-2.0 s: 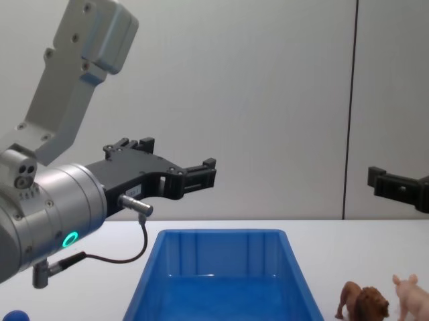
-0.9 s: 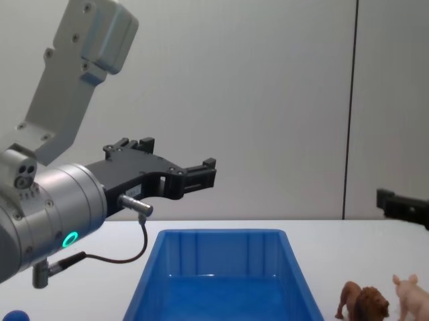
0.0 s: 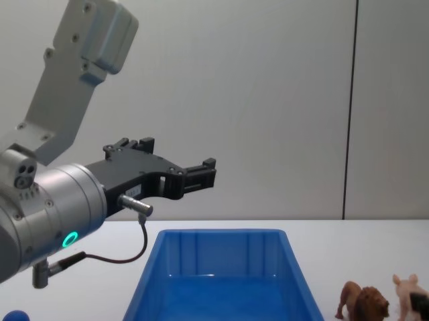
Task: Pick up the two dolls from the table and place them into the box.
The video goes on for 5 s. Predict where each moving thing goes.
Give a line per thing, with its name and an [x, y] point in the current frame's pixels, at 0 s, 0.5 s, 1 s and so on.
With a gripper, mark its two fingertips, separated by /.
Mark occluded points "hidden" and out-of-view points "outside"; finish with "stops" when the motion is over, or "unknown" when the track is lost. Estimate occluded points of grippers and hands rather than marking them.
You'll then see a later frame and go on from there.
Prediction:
pink toy pig: [420, 302] [420, 302] [416, 299] [392, 239] [343, 217] [269, 237] [204, 278] stops
right gripper: [416, 302]/[428, 282] outside [414, 317]/[428, 304] [388, 258]/[415, 246] [336, 225]/[367, 214] [272, 221]/[302, 207] [257, 229]/[302, 209] [292, 240]/[342, 219] [330, 272]/[382, 250] [350, 320]/[395, 302] [356, 317]/[389, 308]

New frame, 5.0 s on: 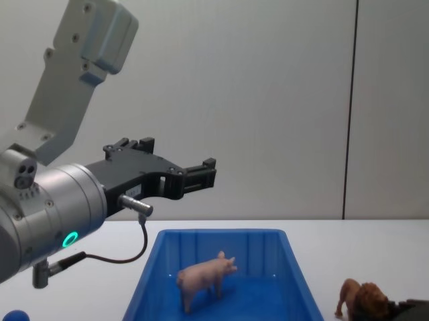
brown toy lion: [363, 303] [354, 260] [318, 216] [260, 265] [202, 314] stops
left gripper: [148, 144]/[210, 167] [148, 144]/[210, 167] [148, 144]/[210, 167] [148, 144]/[210, 167] [148, 144]/[210, 167] [146, 147]/[208, 169] [106, 171]/[170, 192] [68, 220]/[131, 235] [32, 275]/[93, 281] [3, 319]/[63, 318] outside
right gripper: [356, 317]/[389, 308] [349, 275]/[381, 263] [317, 223]/[352, 210] [291, 225]/[333, 209] [265, 228]/[314, 207] [302, 234]/[351, 211] [320, 236]/[368, 212] [324, 237]/[372, 213] [326, 237]/[374, 213] stops

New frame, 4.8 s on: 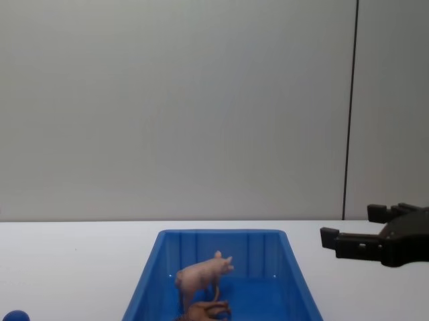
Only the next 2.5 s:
blue rounded toy: [16, 320] [24, 319] [73, 294] [147, 299] [221, 303] [265, 306]
left gripper: outside [9, 318]/[39, 320] [62, 274]/[95, 285] [118, 236]/[162, 251] [174, 197]/[229, 218] [208, 174]/[269, 197]

